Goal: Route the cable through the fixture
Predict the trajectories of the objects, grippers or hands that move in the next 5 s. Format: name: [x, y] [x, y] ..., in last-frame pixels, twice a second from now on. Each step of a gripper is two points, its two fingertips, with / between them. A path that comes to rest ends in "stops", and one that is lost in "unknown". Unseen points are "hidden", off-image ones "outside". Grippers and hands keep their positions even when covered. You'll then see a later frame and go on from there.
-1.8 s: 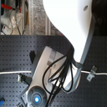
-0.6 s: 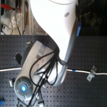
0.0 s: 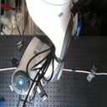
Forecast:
white cable with tape marks: [53, 68] [53, 68] [53, 69] [53, 70] [53, 69] [53, 70] [53, 70] [53, 71] stops
robot gripper: [36, 65]/[36, 67] [37, 65]/[36, 67] [38, 67]/[37, 69] [40, 70]/[38, 72] [38, 71]/[36, 71] [36, 73]/[34, 72] [34, 75]/[32, 73] [31, 78]/[30, 76] [30, 80]/[29, 77] [31, 80]/[30, 78] [32, 81]/[31, 78]

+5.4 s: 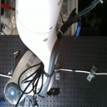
robot gripper: [32, 81]/[31, 79] [32, 80]/[30, 79] [31, 79]/[28, 78] [31, 77]/[28, 78] [30, 76]/[28, 77] [31, 75]/[29, 77] [32, 75]/[30, 77] [31, 75]/[30, 77] [30, 73]/[29, 76] [28, 72]/[27, 74] [25, 70]/[24, 72]

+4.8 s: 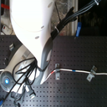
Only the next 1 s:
robot gripper: [27, 71]/[26, 73] [22, 68]/[22, 70] [19, 67]/[19, 69]

